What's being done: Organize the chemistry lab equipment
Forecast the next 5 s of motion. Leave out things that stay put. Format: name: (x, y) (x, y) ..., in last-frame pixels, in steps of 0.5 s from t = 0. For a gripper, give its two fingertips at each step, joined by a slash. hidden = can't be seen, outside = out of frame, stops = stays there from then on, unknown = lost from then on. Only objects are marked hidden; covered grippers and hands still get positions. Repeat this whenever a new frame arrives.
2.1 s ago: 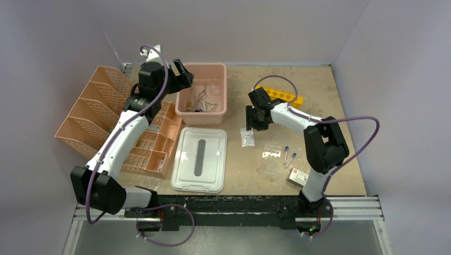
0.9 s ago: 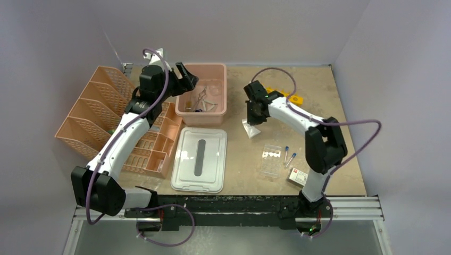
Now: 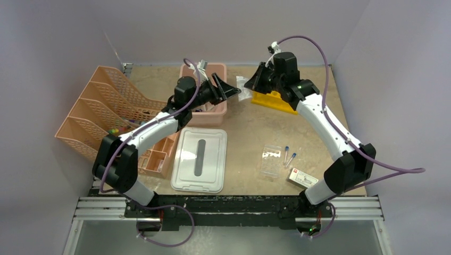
small white sachet: (244, 88) (240, 87) (200, 88) (197, 100) (198, 106) stops
blue-capped test tube: (290, 160) (290, 160) (290, 160) (290, 160) (290, 160) (290, 160) (290, 159) (290, 150) (290, 125) (281, 109) (278, 103)
robot's left gripper: (234, 94)/(240, 90) (238, 95)/(239, 95) (200, 96)/(201, 96) (195, 112)/(196, 112) (194, 100)/(201, 100) (216, 92)/(225, 94) (233, 101)/(241, 103) (235, 104)/(242, 105) (239, 102)/(250, 103) (267, 110)/(276, 112) (275, 110)/(279, 111)
robot's right gripper: (245, 85)/(245, 85) (242, 86)/(246, 87) (249, 88)/(257, 91) (253, 96)/(261, 99) (271, 126)/(281, 129) (293, 145)/(299, 149) (290, 153)/(295, 156) (294, 148)/(295, 148) (295, 118)/(296, 118) (286, 98)/(286, 98) (281, 95)/(281, 96)

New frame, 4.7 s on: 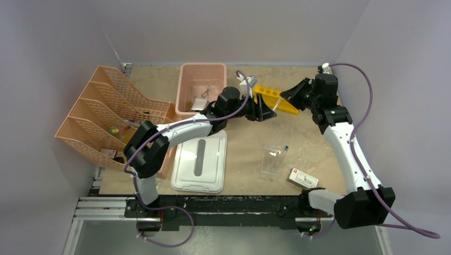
blue-capped test tube: (278, 103) (277, 103) (268, 106) (260, 109) (257, 110) (255, 110) hidden hidden hidden hidden hidden
robot's left gripper: (269, 113)/(276, 114) (277, 111)/(278, 111) (269, 115)/(270, 116) (258, 115)/(258, 116) (253, 116)/(254, 117) (253, 114)/(255, 118) (233, 96)/(244, 103) (217, 87)/(230, 90) (210, 82)/(224, 84) stops
robot's right gripper: (283, 94)/(283, 95) (280, 96)/(281, 97) (268, 101)/(275, 107) (263, 101)/(266, 104) (260, 103)/(263, 106) (259, 104)/(260, 105) (275, 111)/(277, 112) (271, 131)/(273, 131) (267, 141)/(268, 140) stops

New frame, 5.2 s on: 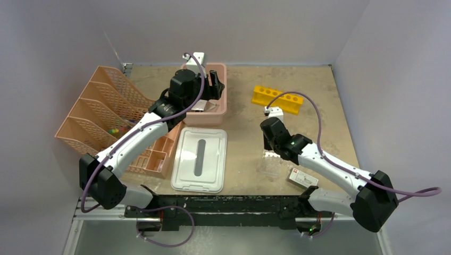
clear plastic tube rack: (271, 161) (271, 161) (270, 154) (269, 151) (270, 148) stops
robot's right gripper: (267, 140)/(269, 139) (268, 142)/(269, 142) (267, 135)/(269, 135) (267, 132)/(268, 132) (268, 130)/(270, 130) (269, 129)/(271, 129) (264, 125)/(277, 127) (288, 123)/(298, 128) (288, 148)/(294, 151) (284, 147)/(287, 149) (288, 144)/(290, 145)

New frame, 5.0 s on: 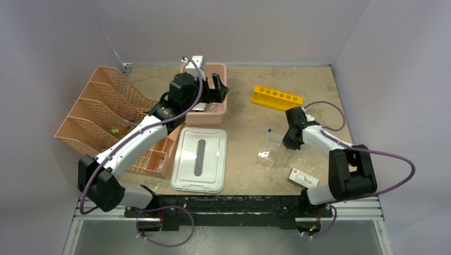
blue-capped test tube: (285, 152) (283, 134) (280, 116) (274, 103) (262, 107) (254, 111) (252, 113) (251, 113) hidden hidden hidden
robot's left gripper: (208, 87)/(227, 88) (231, 84)/(245, 86) (270, 106)/(277, 107) (277, 109)/(278, 109) (266, 115)/(267, 116) (248, 117)/(249, 118) (247, 116)/(248, 118) (248, 116)/(249, 118) (239, 104)/(246, 112) (227, 94)/(237, 99) (211, 70)/(223, 74)
robot's right gripper: (287, 145)/(289, 146) (296, 105)/(298, 106) (286, 91)/(287, 92) (279, 93)/(280, 94) (265, 99)/(271, 103) (258, 101)/(263, 105) (255, 105)/(257, 108) (255, 107)/(256, 107) (282, 104)/(284, 105) (280, 122)/(282, 123) (267, 132)/(269, 132)

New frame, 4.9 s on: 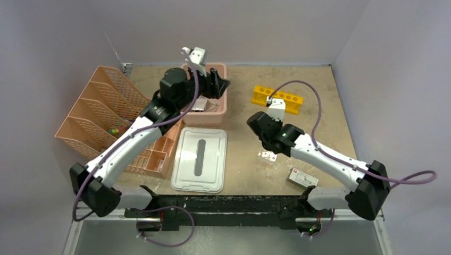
white bin lid with grey handle: (199, 159) (199, 159) (199, 159) (199, 159) (199, 159) (199, 159) (199, 159) (199, 159) (199, 159) (200, 159) (212, 159)
robot's left gripper: (218, 77)/(229, 81) (208, 72)/(220, 75) (209, 73)/(221, 76) (208, 73)/(221, 76) (208, 74)/(221, 77) (208, 74)/(221, 77) (209, 76)/(221, 79) (202, 76)/(215, 78) (183, 76)/(197, 74) stops
robot's right gripper: (268, 130)/(270, 130) (267, 134)/(269, 134) (267, 132)/(269, 132) (267, 134)/(269, 134) (266, 135)/(271, 136) (265, 133)/(269, 135) (263, 131)/(270, 133) (254, 120)/(263, 120) (226, 137)/(236, 134) (220, 143)/(231, 139) (235, 143)/(241, 141)

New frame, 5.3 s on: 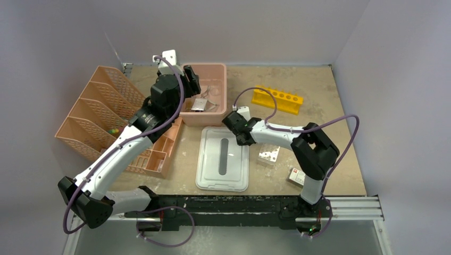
white bin lid with grey handle: (223, 158) (225, 158) (225, 158) (227, 155) (231, 156) (234, 158) (232, 156) (227, 144) (221, 108) (206, 76) (198, 75)
robot's left gripper: (183, 77)/(197, 76) (184, 79)/(198, 77) (186, 88)/(199, 86) (193, 131)/(205, 129) (198, 156)/(209, 154) (214, 157)/(218, 157) (218, 154)/(221, 153) (218, 142)/(220, 142) (211, 101)/(213, 101) (189, 67)/(190, 65) (181, 72)/(181, 70)
robot's right gripper: (245, 140)/(248, 140) (245, 142)/(251, 141) (247, 142)/(248, 142) (250, 139)/(252, 139) (247, 141)/(249, 141) (251, 141)/(252, 141) (246, 137)/(248, 137) (244, 123)/(249, 123) (247, 92)/(255, 92) (239, 94)/(248, 94) (230, 91)/(239, 91)

